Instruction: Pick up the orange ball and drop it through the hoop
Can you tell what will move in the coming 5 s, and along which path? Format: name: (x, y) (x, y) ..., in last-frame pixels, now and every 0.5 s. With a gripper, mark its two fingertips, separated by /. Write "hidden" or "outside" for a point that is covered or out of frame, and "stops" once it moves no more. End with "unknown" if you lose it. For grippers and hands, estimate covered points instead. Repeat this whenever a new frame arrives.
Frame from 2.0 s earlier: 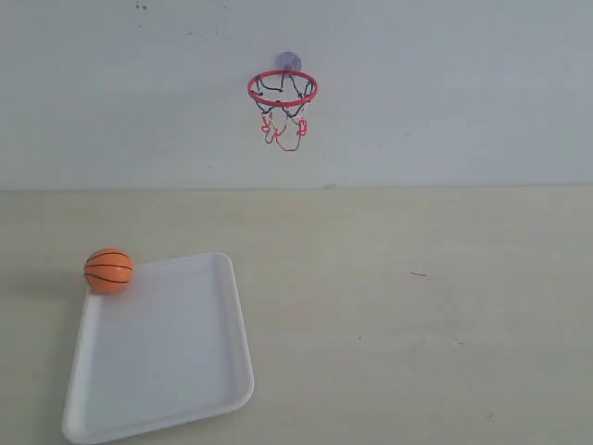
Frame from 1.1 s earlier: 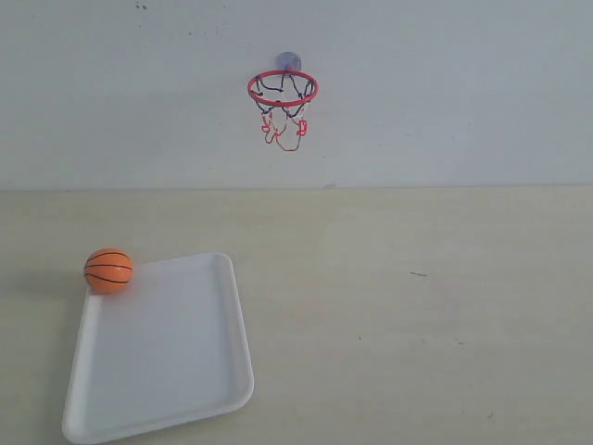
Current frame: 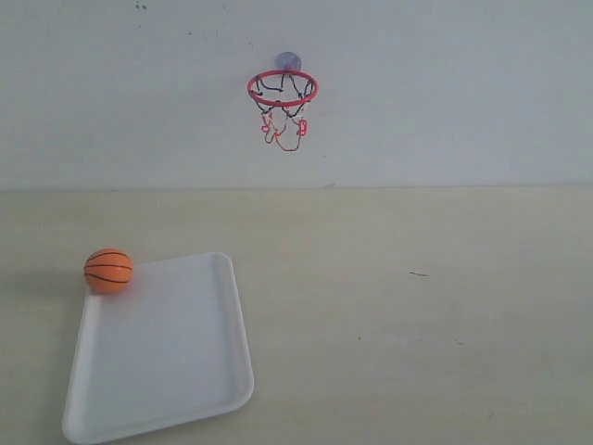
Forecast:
small orange basketball: (108, 271) (108, 271) (108, 271) (108, 271) (109, 271) (111, 271) (113, 271) (114, 272) (120, 233) (193, 98) (220, 39)
robot's left gripper: outside outside (71, 241)/(94, 244) (61, 237)/(113, 246) (74, 266)/(125, 269) (77, 272)/(129, 273) (87, 258)/(133, 256) (99, 258)/(128, 256) (104, 219)/(132, 215) (174, 75)/(200, 78) (203, 25)/(226, 20)

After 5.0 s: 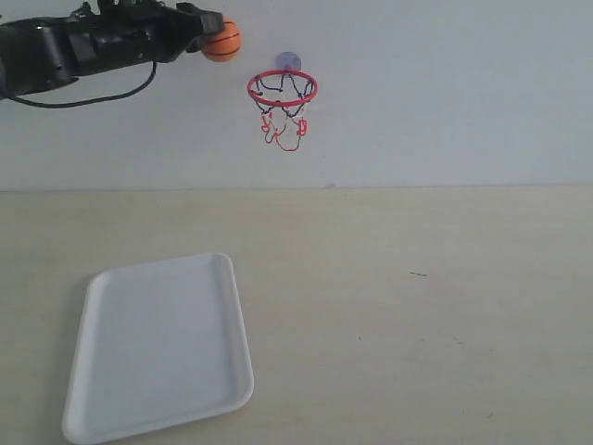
small orange basketball: (220, 39) (249, 40) (266, 49) (268, 62) (268, 69) (273, 77) (283, 75) (279, 74) (282, 75) (304, 151) (316, 201)
robot's left gripper: (203, 25)/(226, 20) (239, 32)/(255, 20) (253, 42)/(269, 33) (254, 52)/(270, 45) (256, 67)/(272, 60) (260, 67)/(274, 59) (269, 65)/(285, 59) (265, 65)/(281, 58) (268, 65)/(285, 58) (266, 65)/(285, 58) (254, 24)/(256, 23)

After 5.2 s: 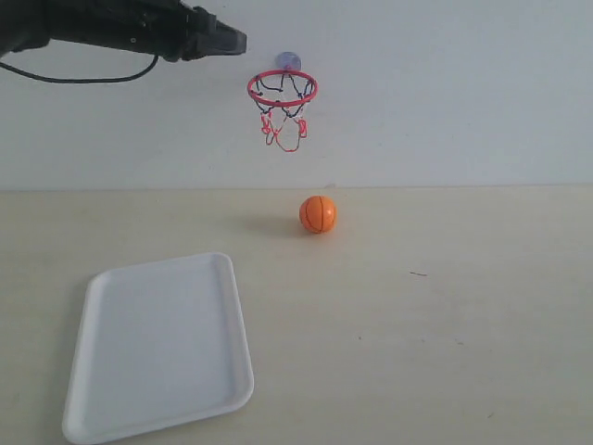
small orange basketball: (318, 214) (301, 220) (267, 216) (258, 215) (256, 215) (254, 214) (269, 216) (276, 222) (273, 220) (270, 219) (268, 219)
robot's left gripper: (248, 50)/(249, 49) (221, 192)/(223, 192) (158, 268)/(159, 269) (19, 164)/(21, 168) outside outside outside outside stops

